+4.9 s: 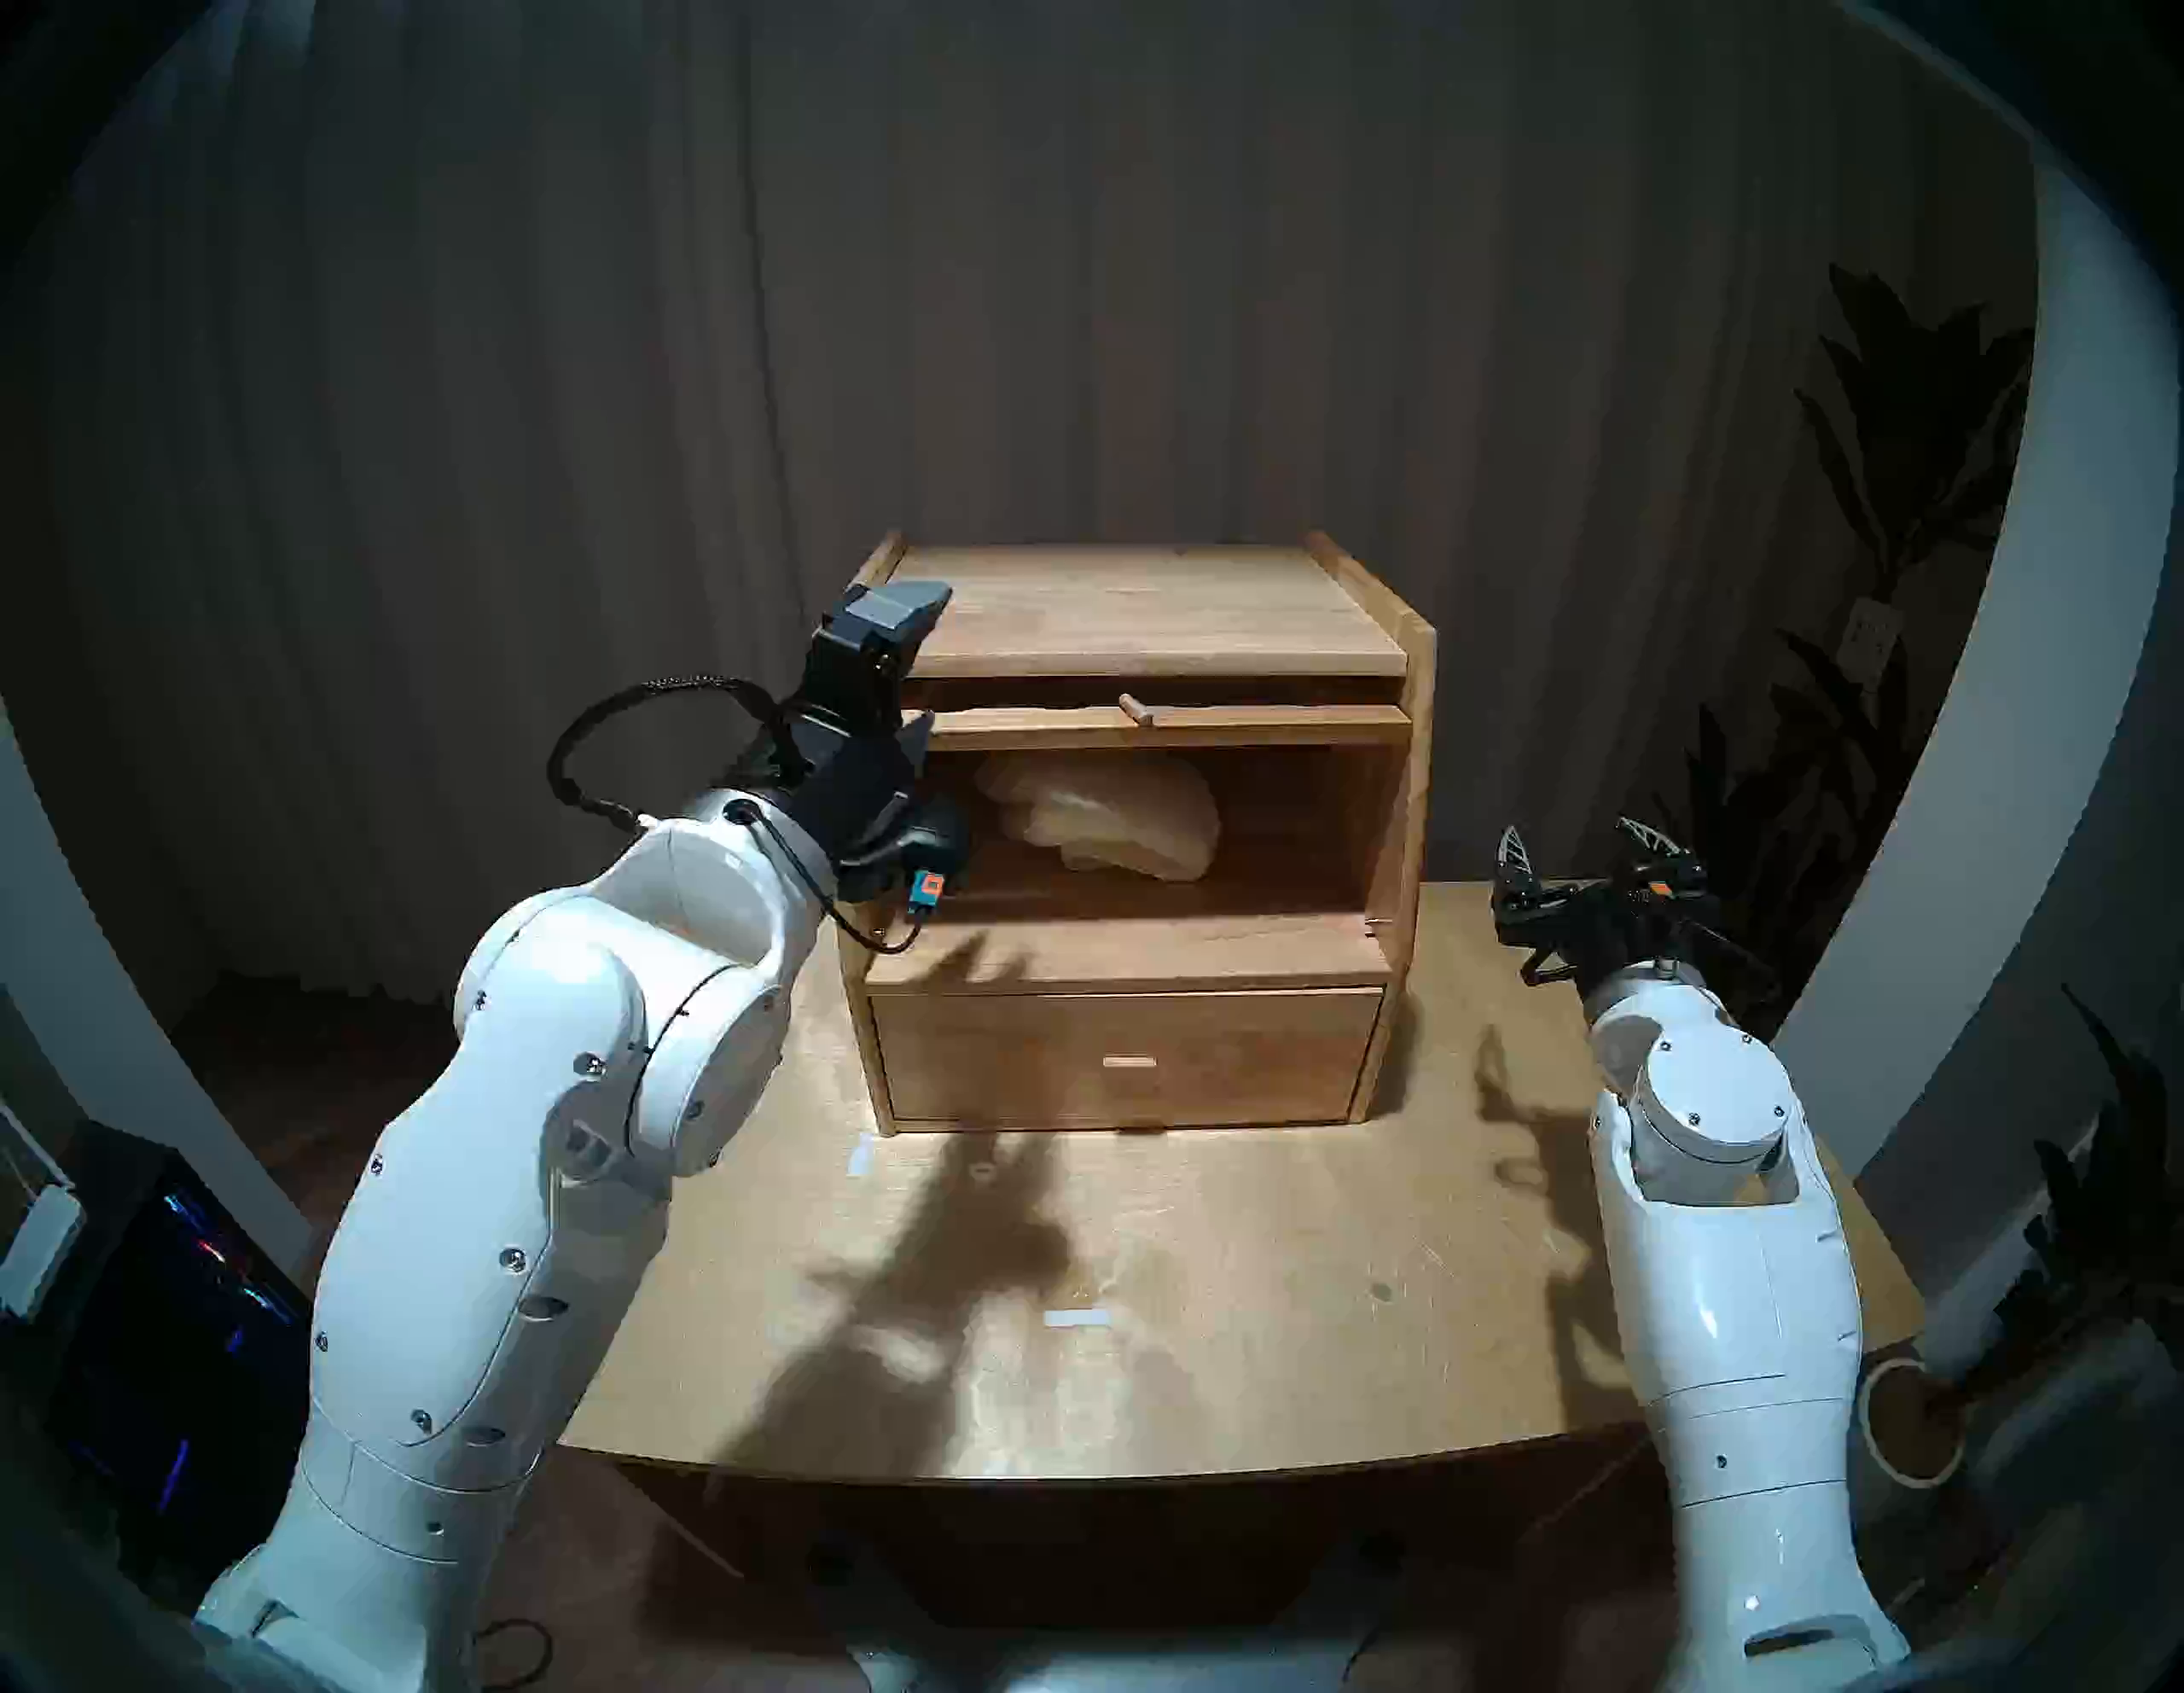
wooden cabinet door with wavy window: (1126, 693) (1126, 693) (1126, 693) (1126, 693) (1126, 693) (1124, 691) (1123, 692) (1123, 699) (1123, 714) (1124, 733) (1133, 746)
robot's left gripper: (950, 590)/(934, 702) (1008, 710)/(1034, 836) (984, 680)/(998, 801) (969, 708)/(967, 817) (977, 697)/(973, 803) (967, 688)/(965, 789) (964, 676)/(965, 704) (959, 686)/(961, 714) (946, 696)/(950, 726) (932, 718)/(938, 749) (930, 727)/(936, 760)

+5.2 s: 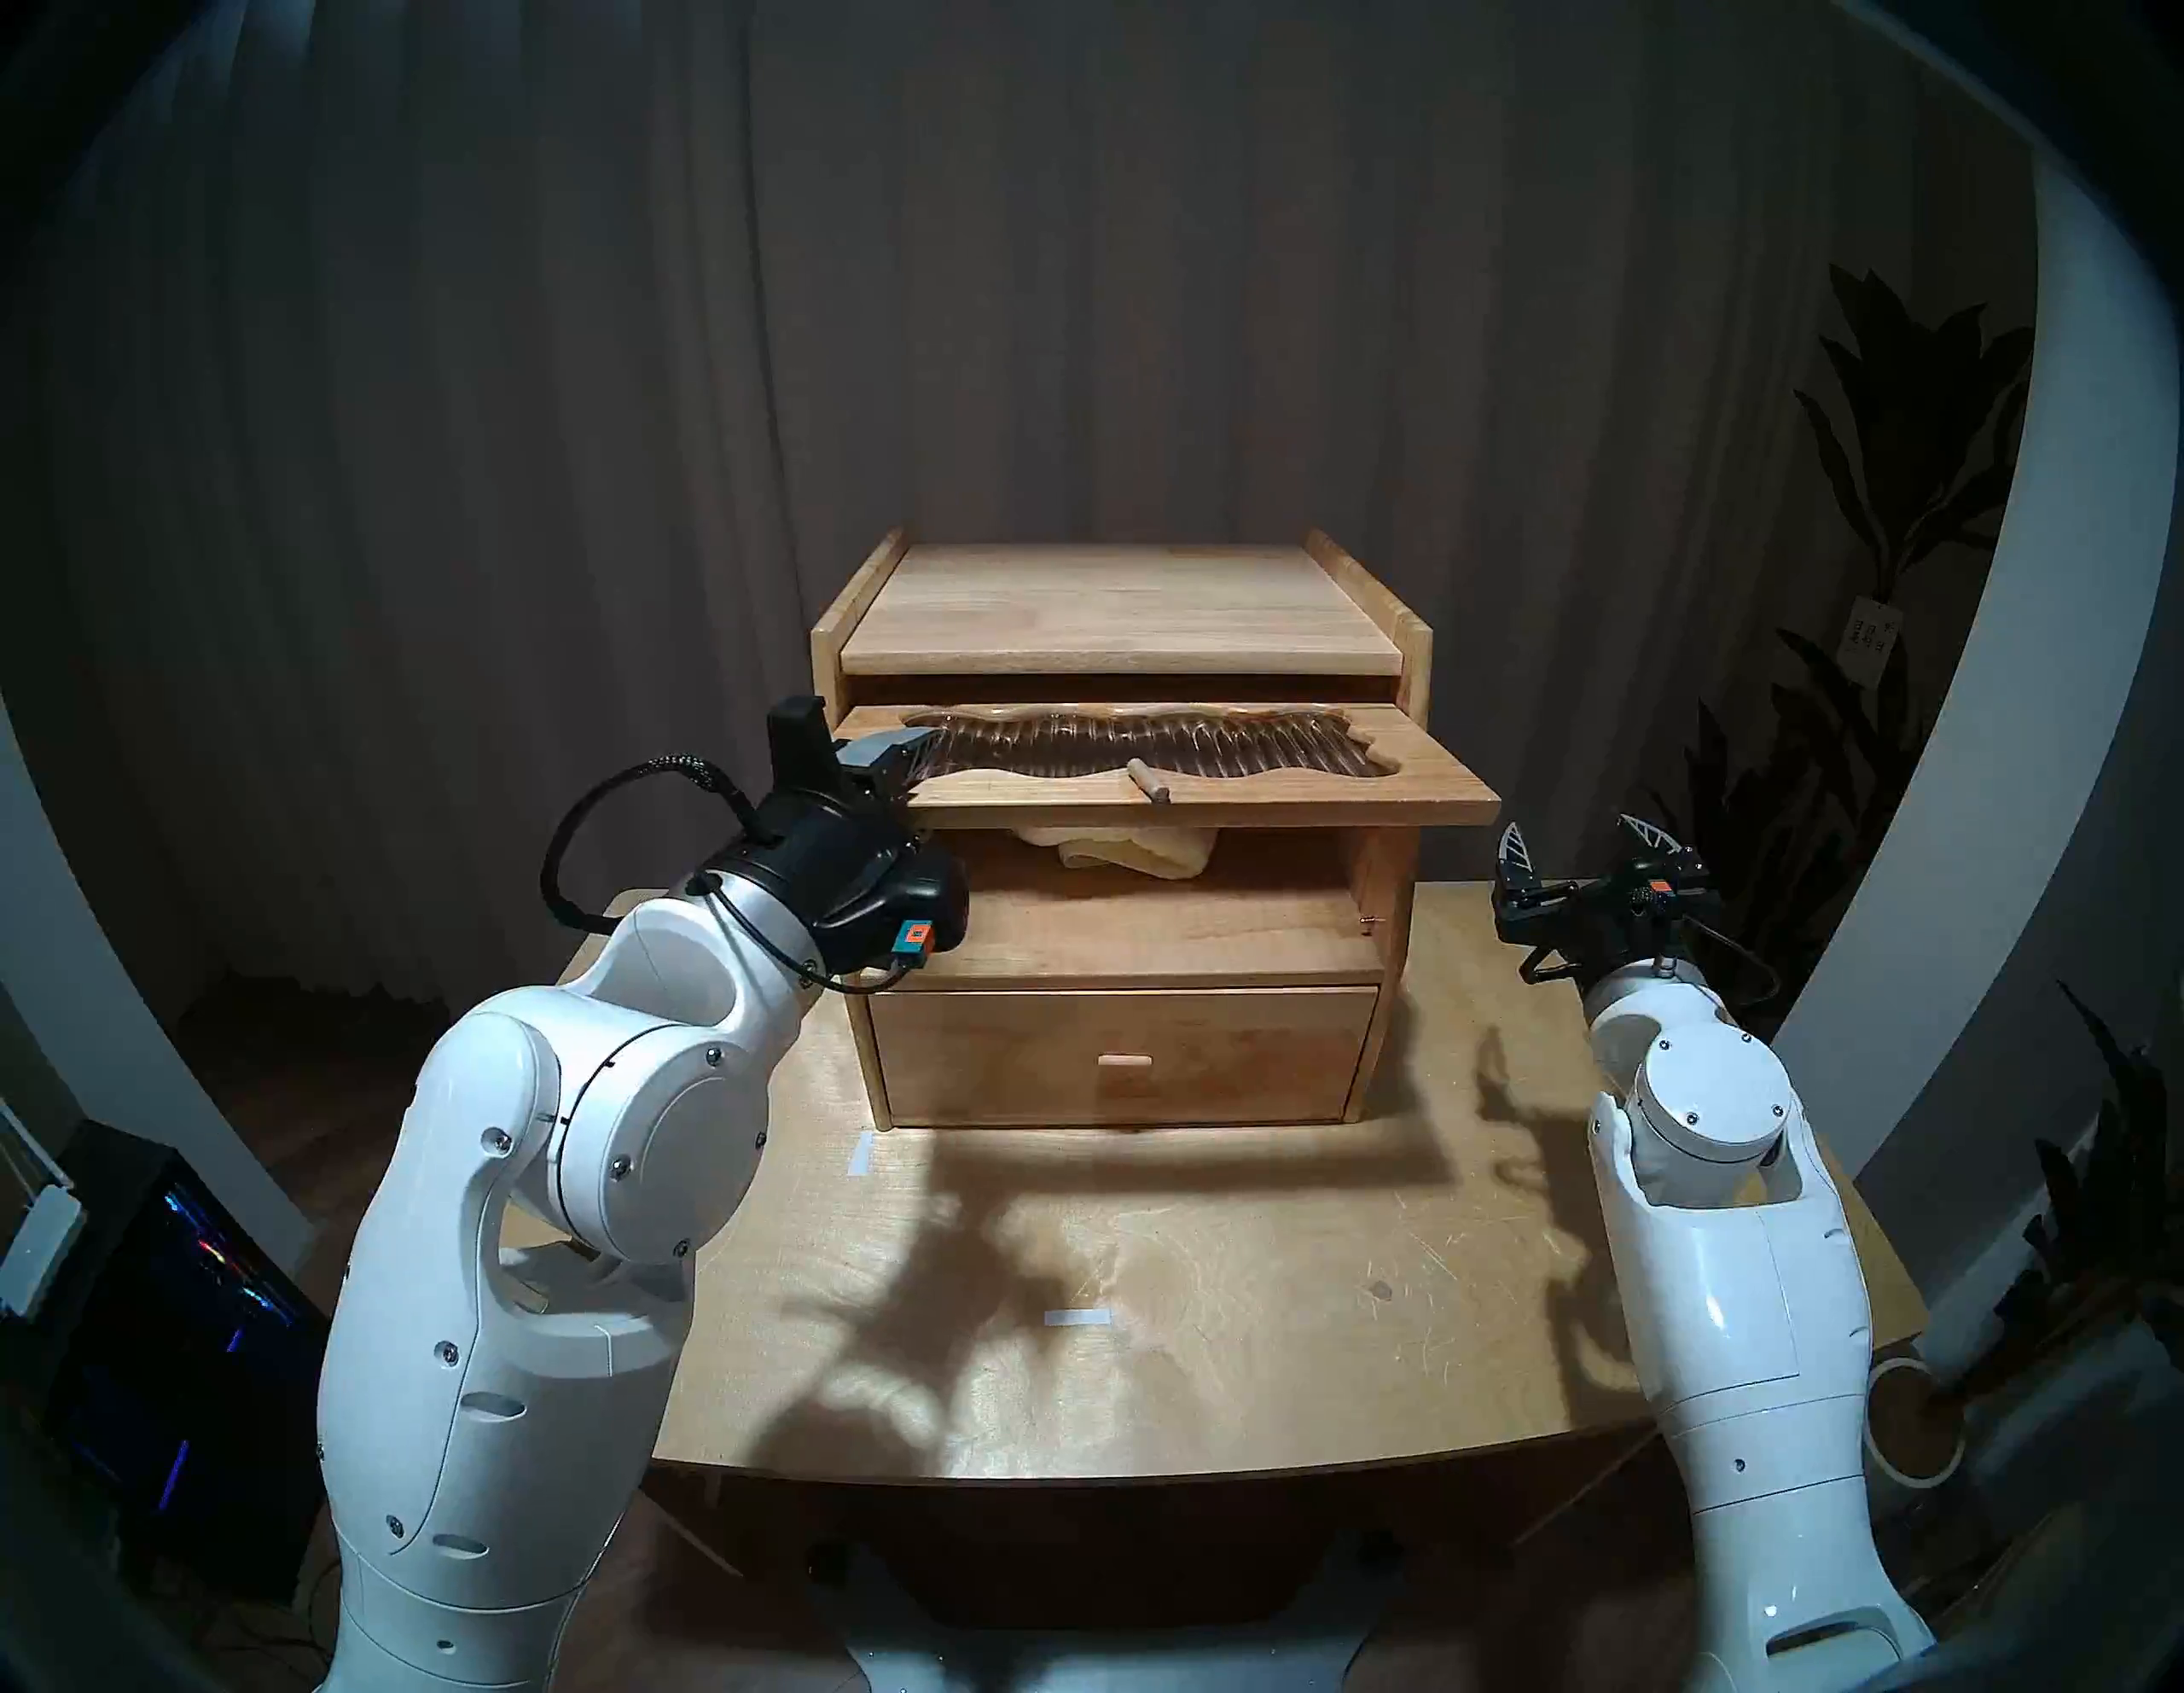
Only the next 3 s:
wooden cabinet door with wavy window: (1136, 751) (1149, 764) (1154, 782) (1146, 808) (1140, 829) stops
robot's left gripper: (941, 724)/(948, 759) (964, 751)/(970, 786) (957, 797)/(963, 825) (971, 881)/(977, 899) (796, 886)/(850, 1006) (614, 748)/(719, 853) (486, 691)/(630, 736)

